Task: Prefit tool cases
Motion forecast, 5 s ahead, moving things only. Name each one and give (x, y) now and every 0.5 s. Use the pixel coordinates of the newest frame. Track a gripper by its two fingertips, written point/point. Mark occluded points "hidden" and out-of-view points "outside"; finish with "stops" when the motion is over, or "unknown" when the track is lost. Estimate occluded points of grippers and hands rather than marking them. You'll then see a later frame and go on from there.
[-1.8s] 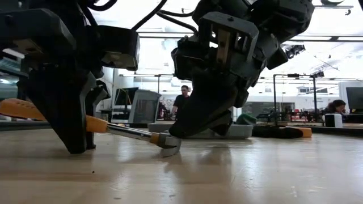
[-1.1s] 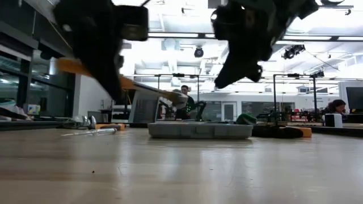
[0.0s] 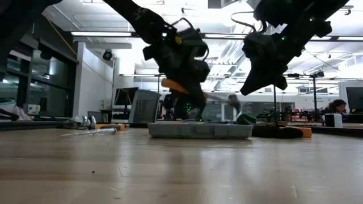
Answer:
orange-handled claw hammer: (201, 96) (199, 102) (197, 108) (196, 112) (194, 116) (191, 120) (187, 122) (187, 122) (187, 122) hidden hidden
robot's left gripper: (202, 105)/(203, 102) (195, 109)/(197, 107) (197, 118)/(199, 116) (195, 123)/(200, 116) (187, 125)/(192, 119) (175, 118)/(179, 112) (118, 80)/(119, 79) (107, 17)/(110, 15) (125, 58)/(127, 56) (129, 81)/(131, 79) (153, 70)/(155, 67)
robot's right gripper: (243, 94)/(243, 94) (243, 96)/(243, 96) (241, 102)/(241, 102) (238, 103)/(238, 103) (238, 103)/(238, 103) (238, 103)/(238, 103) (240, 105)/(240, 105) (227, 100)/(227, 100) (187, 132)/(187, 132) (188, 107)/(188, 107) (203, 131)/(203, 131)

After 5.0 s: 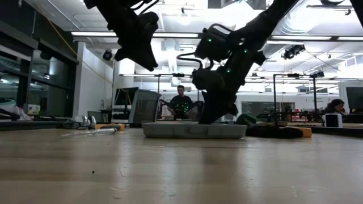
gray plastic tool case: (194, 130) (198, 131) (202, 131) stops
clear-handled tester screwdriver: (90, 133) (90, 133) (90, 133) (91, 133) (88, 132) (87, 132) (87, 132) (87, 132) (86, 132) (83, 132) (80, 131)
robot's left gripper: (153, 70)/(155, 67) (151, 70)/(153, 67) (112, 113)/(112, 113) (120, 129)/(121, 128) (83, 132)/(84, 131) (90, 105)/(89, 104) (78, 119)/(74, 116) (68, 138)/(63, 140) (64, 144)/(64, 144) (80, 125)/(80, 125) (100, 107)/(100, 107)
robot's right gripper: (203, 131)/(203, 131) (208, 76)/(208, 76) (227, 68)/(227, 68) (224, 73)/(224, 73) (225, 74)/(225, 74) (226, 74)/(226, 74) (228, 76)/(228, 76) (228, 76)/(228, 76) (228, 76)/(228, 76) (228, 76)/(228, 76) (228, 70)/(228, 70)

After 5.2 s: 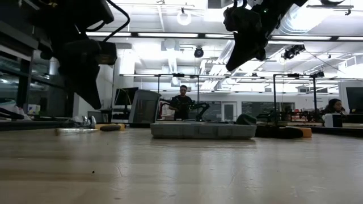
clear-handled tester screwdriver: (79, 131) (84, 131) (83, 132) (74, 131) (75, 132) (78, 132) (81, 132) (84, 123) (112, 130) (107, 131) (103, 131)
robot's left gripper: (99, 108)/(99, 108) (95, 115)/(95, 115) (93, 134)/(93, 134) (78, 130)/(78, 130) (66, 110)/(67, 109) (56, 129)/(65, 129) (52, 143)/(54, 144) (66, 130)/(66, 130) (96, 113)/(96, 113) (115, 111)/(115, 111) (124, 138)/(124, 138)
robot's right gripper: (229, 70)/(229, 70) (229, 70)/(229, 70) (233, 73)/(233, 73) (235, 74)/(235, 74) (235, 75)/(235, 75) (235, 75)/(235, 75) (235, 75)/(235, 75) (222, 65)/(222, 65) (223, 67)/(223, 67) (222, 67)/(222, 67) (222, 81)/(222, 81)

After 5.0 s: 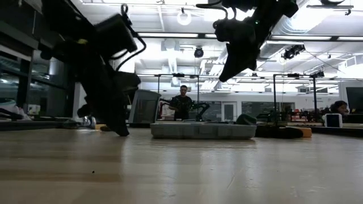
clear-handled tester screwdriver: (103, 131) (69, 133) (68, 132) (72, 135) (74, 135) stops
robot's left gripper: (124, 138)/(124, 138) (99, 113)/(99, 113) (85, 131)/(85, 131) (96, 126)/(96, 126) (101, 121)/(101, 121) (107, 136)/(107, 136) (99, 102)/(99, 102) (67, 101)/(67, 101) (74, 103)/(76, 100) (77, 103)/(79, 99) (77, 114)/(80, 110)
robot's right gripper: (222, 81)/(222, 81) (222, 81)/(222, 81) (221, 79)/(221, 79) (201, 82)/(201, 82) (185, 93)/(185, 93) (188, 95)/(188, 95) (157, 89)/(157, 89) (123, 110)/(123, 110) (122, 114)/(122, 114) (125, 133)/(125, 133) (120, 122)/(120, 122)

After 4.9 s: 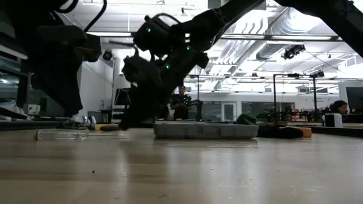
clear-handled tester screwdriver: (77, 135) (77, 135) (78, 134) (78, 134) (78, 134) (88, 117) (137, 96) (192, 111) (190, 121) (190, 122) hidden
robot's left gripper: (75, 114)/(78, 110) (78, 114)/(81, 110) (72, 116)/(73, 114) (55, 139)/(53, 139) (50, 149)/(50, 149) (62, 124)/(62, 124) (134, 102)/(135, 101) (182, 115)/(182, 115) (176, 128)/(176, 127) (174, 124)/(176, 123) (185, 114)/(188, 113)
robot's right gripper: (123, 128)/(123, 128) (122, 132)/(122, 132) (124, 140)/(124, 140) (125, 142)/(125, 142) (125, 142)/(125, 142) (149, 96)/(149, 96) (208, 85)/(208, 85) (236, 104)/(236, 104) (235, 102)/(235, 102) (234, 101)/(234, 101) (230, 99)/(230, 99)

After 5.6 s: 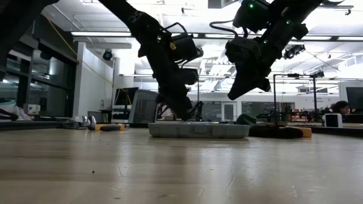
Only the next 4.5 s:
gray plastic tool case: (199, 130) (199, 130) (199, 130) (197, 130) (197, 130) (197, 130) (200, 130) (206, 131) (209, 133) (205, 133)
robot's left gripper: (186, 119)/(186, 119) (190, 119)/(190, 119) (195, 115)/(195, 115) (190, 125)/(190, 125) (192, 110)/(192, 110) (186, 109)/(186, 109) (176, 122)/(176, 122) (166, 135)/(166, 135) (164, 129)/(164, 129) (170, 82)/(170, 82)
robot's right gripper: (230, 99)/(230, 99) (230, 99)/(230, 99) (232, 100)/(232, 100) (233, 101)/(233, 101) (232, 100)/(232, 100) (230, 104)/(230, 104) (208, 105)/(208, 105) (205, 125)/(205, 125) (209, 121)/(209, 121) (220, 87)/(220, 87)

